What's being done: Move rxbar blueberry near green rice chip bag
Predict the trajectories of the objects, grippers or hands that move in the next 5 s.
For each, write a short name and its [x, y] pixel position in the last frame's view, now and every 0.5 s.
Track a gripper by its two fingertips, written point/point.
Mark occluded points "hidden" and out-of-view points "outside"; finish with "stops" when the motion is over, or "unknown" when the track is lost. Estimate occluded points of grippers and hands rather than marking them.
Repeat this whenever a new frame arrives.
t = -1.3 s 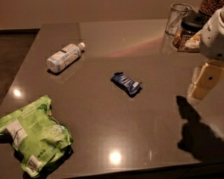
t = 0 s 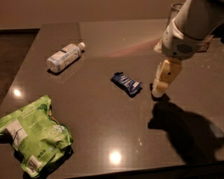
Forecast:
blue RXBAR snack bar: [126, 84] [126, 84] [126, 84] [126, 84] [126, 84] [125, 83] [122, 83] [111, 86] [92, 96] [76, 105] [69, 109]
robot gripper: [156, 96]/[160, 67] [146, 97]/[149, 70] [140, 99]/[142, 73] [134, 99]/[137, 76] [129, 98]/[133, 76] [128, 93]/[130, 79] [126, 89]/[128, 82] [115, 91]/[117, 84] [97, 99]/[98, 92] [81, 106]/[82, 100] [74, 111]/[75, 105]

